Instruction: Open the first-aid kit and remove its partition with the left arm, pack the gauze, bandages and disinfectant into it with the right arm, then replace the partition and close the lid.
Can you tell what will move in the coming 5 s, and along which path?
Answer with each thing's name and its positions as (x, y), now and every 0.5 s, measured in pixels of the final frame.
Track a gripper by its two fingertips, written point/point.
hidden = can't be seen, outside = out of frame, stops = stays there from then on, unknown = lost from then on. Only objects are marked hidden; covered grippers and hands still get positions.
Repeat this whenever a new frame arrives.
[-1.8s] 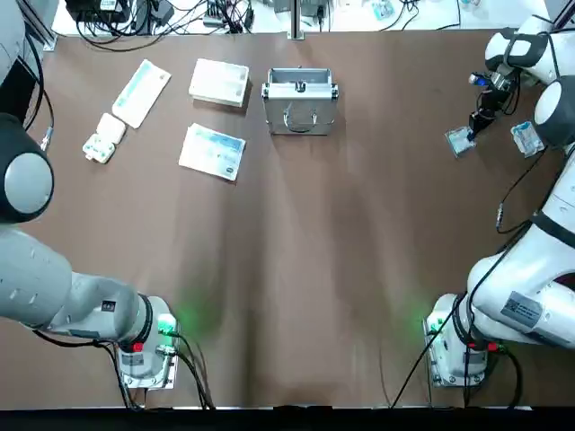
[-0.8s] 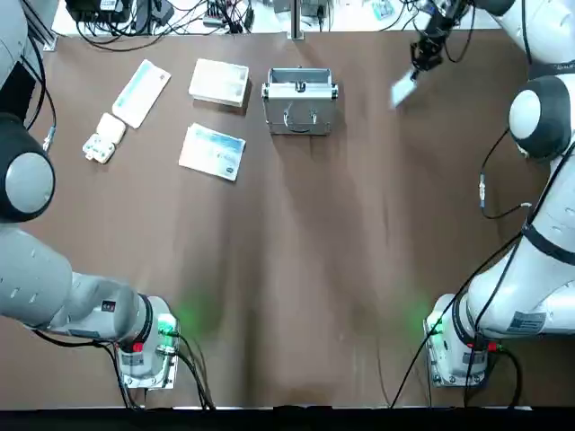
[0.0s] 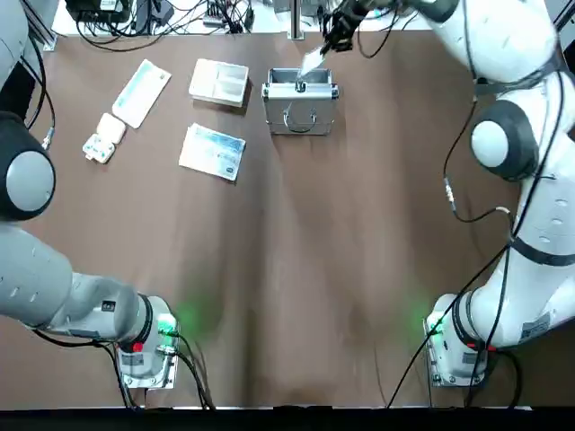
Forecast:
right gripper: (320, 52)/(323, 55) (313, 63)/(317, 67) (306, 75)/(312, 79) (299, 82)/(310, 89) (319, 64)/(335, 77) (385, 52)/(401, 65) (449, 72)/(464, 77) (489, 107)/(504, 103) (509, 132)/(525, 126) (517, 142)/(531, 136) (518, 143)/(529, 137)

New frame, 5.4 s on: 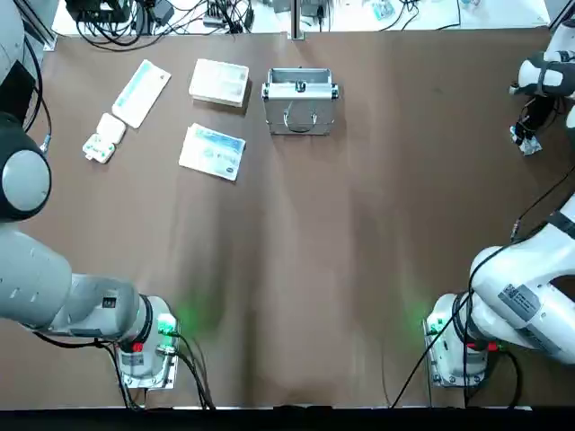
blue and white bandage packet: (526, 139) (521, 128) (502, 110) (430, 92) (348, 79) (305, 75) hidden hidden hidden hidden hidden
right gripper: (518, 144)/(526, 138) (517, 129)/(522, 126) (497, 109)/(502, 106) (429, 85)/(433, 82) (349, 69)/(353, 68) (305, 73)/(310, 73) (295, 89)/(301, 92) (291, 86)/(306, 93) (301, 69)/(320, 80) (339, 34)/(360, 51) (406, 14)/(428, 27)

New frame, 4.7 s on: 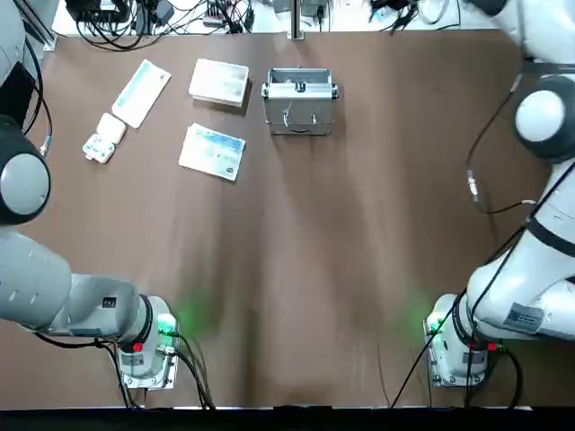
left gripper: outside (97, 19)/(127, 21) (129, 29)/(157, 34) (154, 42)/(179, 47) (182, 62)/(204, 67) (197, 75)/(218, 81) (201, 79)/(222, 86) (203, 83)/(224, 89) (201, 84)/(220, 89) (208, 90)/(216, 92) (209, 90)/(215, 92)
right gripper: (369, 22)/(391, 35) (434, 9)/(456, 22) (446, 18)/(471, 25) (451, 8)/(477, 12) outside (473, 6)/(505, 10) (476, 5)/(507, 8) outside outside outside outside

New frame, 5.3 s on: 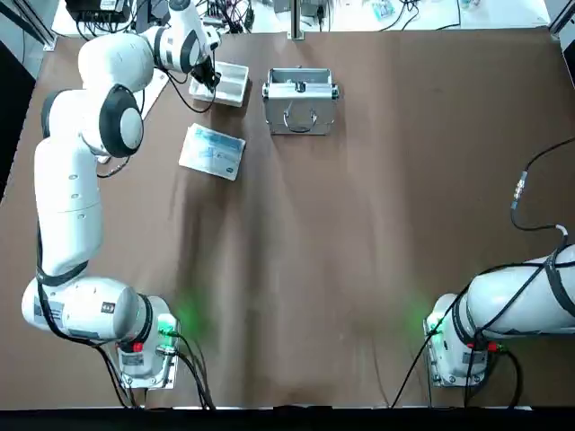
white plastic partition tray: (219, 83) (220, 80) (215, 64) (212, 48) (228, 50) (256, 54) (280, 61) (291, 61) (295, 68) (297, 76) (298, 79)
left gripper: (210, 91)/(214, 92) (210, 88)/(214, 89) (205, 73)/(208, 74) (202, 58)/(205, 59) (217, 59)/(221, 60) (244, 65)/(248, 66) (268, 75)/(272, 75) (280, 77)/(284, 77) (284, 83)/(288, 83) (286, 89)/(290, 89) (287, 91)/(291, 91)
right gripper: outside (461, 0)/(492, 1) (460, 0)/(491, 1) (459, 0)/(490, 2) (466, 1)/(497, 3) (487, 4)/(520, 1) (486, 4)/(518, 1) (482, 4)/(514, 0) (479, 4)/(511, 0) stops

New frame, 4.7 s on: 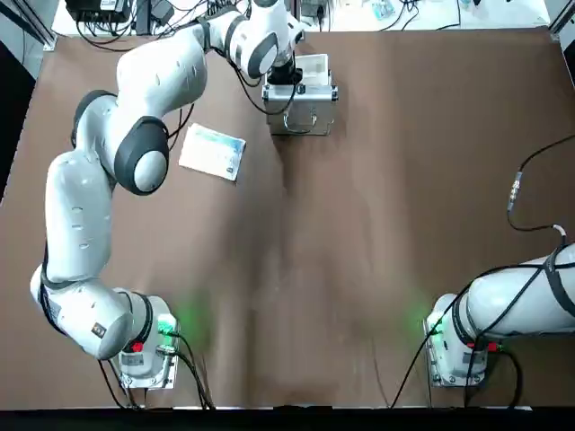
right gripper: (478, 4)/(509, 0) (475, 5)/(506, 1) (470, 4)/(501, 1) (466, 5)/(497, 2) stops

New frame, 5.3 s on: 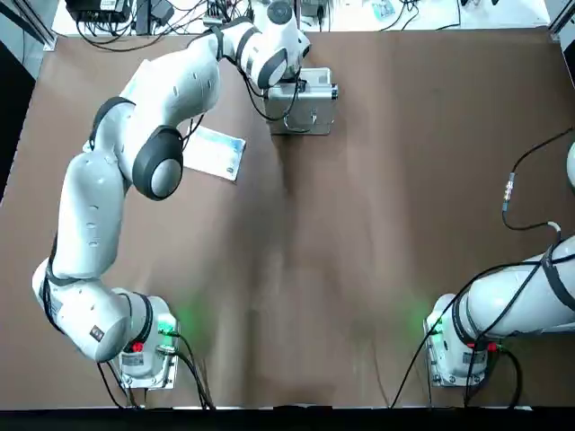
left gripper: (289, 94)/(293, 94) (289, 93)/(293, 93) (289, 92)/(293, 92) (288, 92)/(294, 92) (282, 91)/(297, 91) (274, 87)/(294, 87) (263, 81)/(284, 80) (259, 91)/(274, 90) (255, 100)/(263, 100) (262, 117)/(265, 117) (272, 133)/(276, 133)
right gripper: (464, 5)/(495, 4) (480, 5)/(511, 5) (483, 5)/(515, 5) (483, 6)/(514, 5) (482, 6)/(514, 5) (481, 7)/(512, 6) (479, 9)/(510, 8) (478, 8)/(510, 7) (477, 7)/(510, 6) (472, 6)/(504, 4) (464, 5)/(496, 3)

